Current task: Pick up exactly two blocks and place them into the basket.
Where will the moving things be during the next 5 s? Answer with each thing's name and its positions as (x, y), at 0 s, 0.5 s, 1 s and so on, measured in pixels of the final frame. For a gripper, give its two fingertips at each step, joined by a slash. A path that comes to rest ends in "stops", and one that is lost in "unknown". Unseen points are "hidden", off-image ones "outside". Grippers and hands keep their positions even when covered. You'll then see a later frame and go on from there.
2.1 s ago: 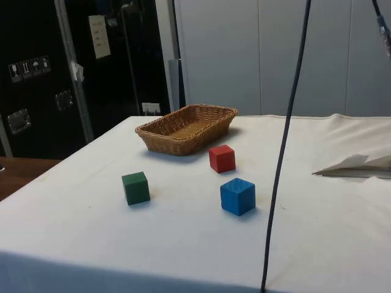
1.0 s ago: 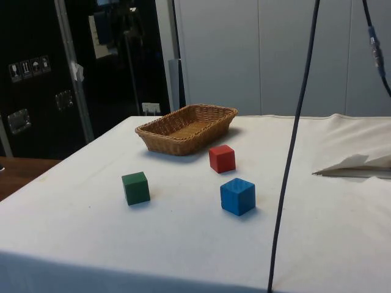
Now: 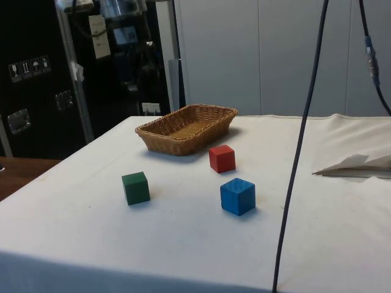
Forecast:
black two-finger gripper: (134, 103)/(154, 90) (141, 114)/(160, 103) (147, 120)/(165, 108) (153, 126)/(170, 113) (158, 132)/(175, 118) (175, 143)/(189, 127) (183, 146)/(198, 130) (183, 147)/(201, 132) (182, 148)/(203, 133) (186, 150)/(208, 134) (193, 152)/(217, 136)

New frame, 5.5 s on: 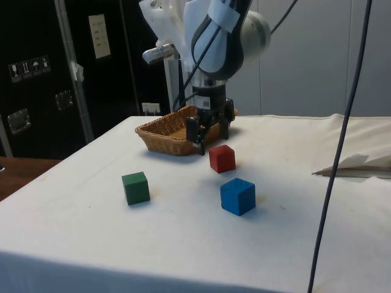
red cube: (222, 159) (222, 159) (222, 159) (222, 158) (219, 153) (216, 148) (211, 139) (200, 121) (189, 105) (188, 102) (191, 105)
black two-finger gripper: (201, 154)/(225, 138) (203, 157)/(229, 141) (204, 160)/(233, 144) (205, 161)/(235, 146) (205, 157)/(230, 142) (204, 152)/(225, 138) (200, 143)/(219, 128) (189, 124)/(208, 110) (179, 106)/(198, 95) (179, 104)/(196, 93) (182, 107)/(198, 96)

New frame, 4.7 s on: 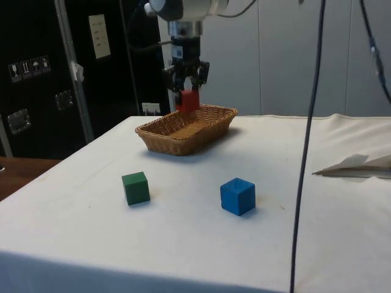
red cube: (188, 101) (194, 107) (200, 112) (205, 117) stops
black two-finger gripper: (178, 104)/(195, 93) (185, 109)/(201, 99) (191, 115)/(207, 104) (195, 119)/(213, 109) (190, 116)/(215, 108) (183, 105)/(207, 96) (179, 92)/(202, 83) (178, 90)/(200, 79) (176, 90)/(196, 76) (169, 85)/(188, 71) (163, 86)/(181, 70)

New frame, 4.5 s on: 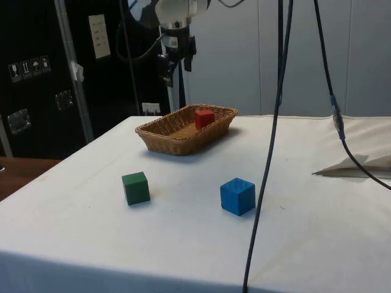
black two-finger gripper: (169, 85)/(188, 71) (163, 86)/(181, 70) (159, 90)/(176, 71) (153, 93)/(168, 75) (147, 97)/(160, 79) (138, 99)/(151, 82) (127, 100)/(139, 82) (117, 103)/(129, 84) (115, 111)/(126, 93) (115, 121)/(124, 104) (115, 134)/(122, 120)

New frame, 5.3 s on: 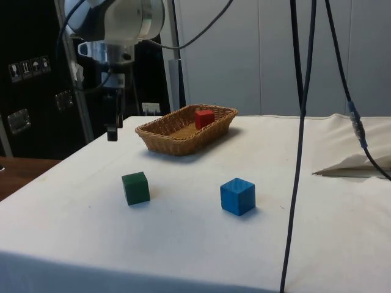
black two-finger gripper: (112, 140)/(119, 127) (103, 143)/(108, 130) (98, 148)/(103, 136) (99, 149)/(103, 136) (104, 155)/(107, 141) (109, 167)/(111, 151) (110, 177)/(112, 160) (111, 187)/(114, 169) (117, 192)/(120, 173) (126, 201)/(129, 180) (134, 203)/(135, 182)

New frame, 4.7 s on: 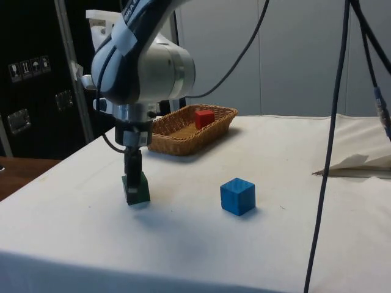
green cube: (136, 188) (136, 188) (136, 190) (132, 172) (127, 154) (123, 135) (129, 128) (132, 123) (130, 122) (127, 121) (132, 120)
black two-finger gripper: (133, 203)/(134, 181) (134, 203)/(136, 183) (134, 201)/(136, 184) (130, 183)/(131, 166) (125, 164)/(127, 148) (121, 145)/(124, 129) (126, 138)/(129, 122) (129, 133)/(134, 117) (125, 131)/(132, 116) (121, 129)/(131, 115) (125, 128)/(136, 114)

